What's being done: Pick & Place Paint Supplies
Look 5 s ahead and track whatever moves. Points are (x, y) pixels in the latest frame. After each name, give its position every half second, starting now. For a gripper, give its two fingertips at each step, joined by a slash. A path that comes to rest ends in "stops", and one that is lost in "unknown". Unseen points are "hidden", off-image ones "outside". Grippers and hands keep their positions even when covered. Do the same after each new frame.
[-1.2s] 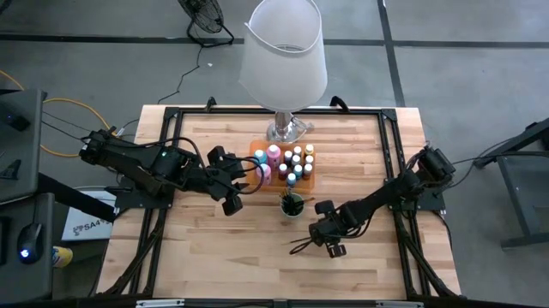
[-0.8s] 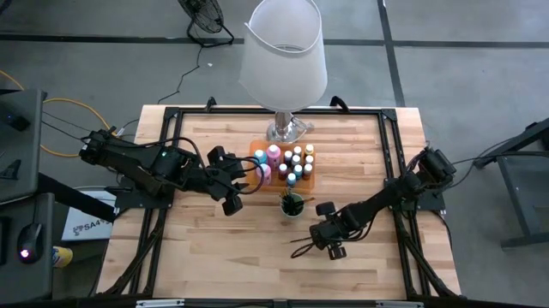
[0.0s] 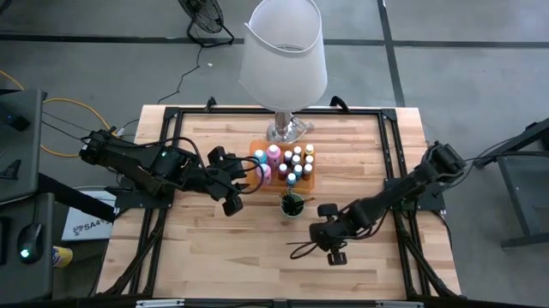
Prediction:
thin paintbrush: (309, 241) (310, 210) (293, 180) (282, 175) (277, 177) (289, 180) (300, 183) (297, 188) (292, 193) (290, 197) (289, 199)
robot's left gripper: (246, 176)/(249, 184) (258, 176)/(260, 185) (278, 171)/(279, 181) (280, 167)/(281, 177) (281, 171)/(281, 172) (283, 172)/(283, 172) (308, 187)/(308, 187) (302, 193)/(302, 193) (299, 186)/(301, 190) (302, 185)/(305, 194) (268, 166)/(270, 177)
robot's right gripper: (321, 242)/(321, 242) (314, 215)/(314, 215) (302, 187)/(302, 187) (289, 182)/(289, 182) (282, 185)/(282, 185) (297, 183)/(297, 176) (331, 170)/(332, 159) (347, 172)/(347, 161) (356, 171)/(355, 160) (359, 179)/(356, 168) (370, 183)/(365, 172)

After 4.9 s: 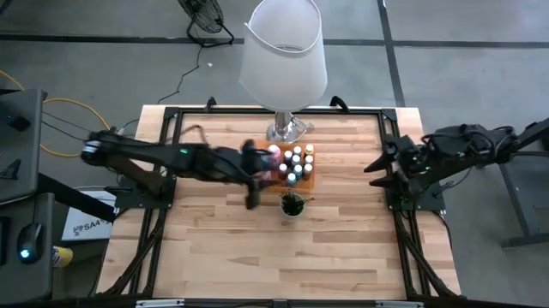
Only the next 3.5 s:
robot's left gripper: (282, 172)/(284, 183) (225, 159)/(225, 170) (206, 161)/(206, 170) (207, 157)/(208, 166) (216, 164)/(217, 172) stops
robot's right gripper: (366, 184)/(362, 172) (353, 173)/(350, 163) stops

